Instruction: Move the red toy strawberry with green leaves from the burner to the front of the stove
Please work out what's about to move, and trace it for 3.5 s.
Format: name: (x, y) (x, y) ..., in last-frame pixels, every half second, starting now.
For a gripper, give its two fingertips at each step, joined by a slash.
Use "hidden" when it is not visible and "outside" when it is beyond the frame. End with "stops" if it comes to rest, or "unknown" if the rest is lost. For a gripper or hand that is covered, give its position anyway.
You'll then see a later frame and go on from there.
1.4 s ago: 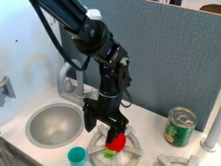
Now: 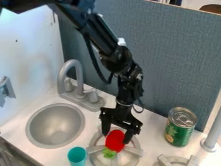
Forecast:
red toy strawberry: (114, 143) (119, 146) (124, 149) (129, 152) (128, 165) hidden hidden hidden
black robot gripper: (105, 135)/(125, 143) (110, 139)/(129, 148) (116, 144)/(133, 153) (121, 148)/(137, 158) (120, 165)/(137, 165) (118, 165)/(138, 165) (117, 164)/(139, 165) (115, 163)/(140, 165)

